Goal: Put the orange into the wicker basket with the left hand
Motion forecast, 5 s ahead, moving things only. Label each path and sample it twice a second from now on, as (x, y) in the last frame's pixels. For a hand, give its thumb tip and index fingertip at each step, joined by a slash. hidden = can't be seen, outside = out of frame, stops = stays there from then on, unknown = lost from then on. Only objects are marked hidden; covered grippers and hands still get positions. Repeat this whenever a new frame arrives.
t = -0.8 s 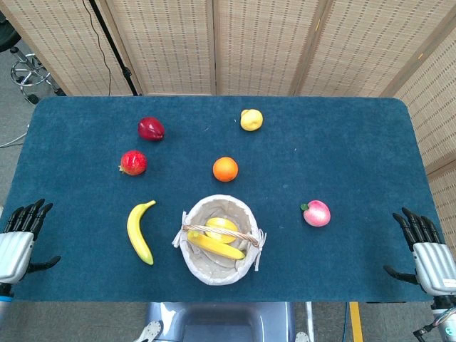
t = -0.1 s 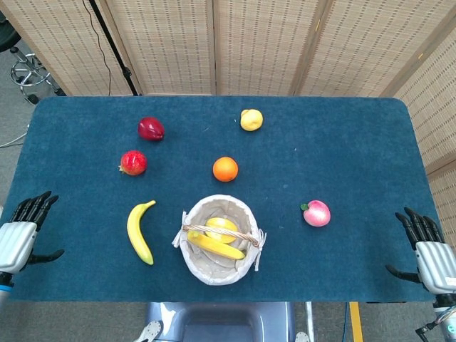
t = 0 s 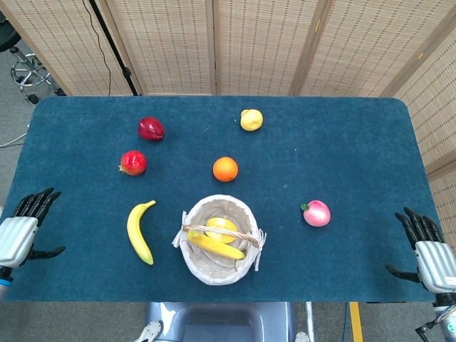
orange: (225, 169) (225, 169) (225, 169) (225, 169) (225, 169) (225, 169) (215, 155) (211, 156) (208, 166) (220, 190) (227, 209)
left robot hand: (65, 247)/(61, 192) (92, 213)/(100, 162) (131, 189)/(148, 142) (184, 184)/(201, 142) (221, 190)/(238, 150) (229, 188)/(241, 165) (223, 168)/(229, 154) (221, 166)/(226, 154) (218, 172)/(223, 161) (230, 194)/(236, 184) (237, 215)/(244, 204)
right robot hand: (385, 265)/(395, 213) (383, 266)/(391, 214) (381, 266)/(388, 214) (382, 267)/(389, 214) (384, 267)/(392, 214) (386, 267)/(396, 214) (386, 268)/(395, 214) (383, 269)/(390, 215) stops

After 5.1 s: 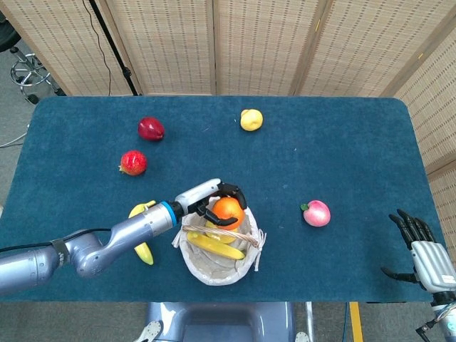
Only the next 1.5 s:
orange: (228, 213) (205, 212) (215, 221) (232, 222)
left robot hand: (237, 219)/(245, 208) (214, 218)/(222, 207) (207, 224)/(222, 177) (183, 212)/(199, 162)

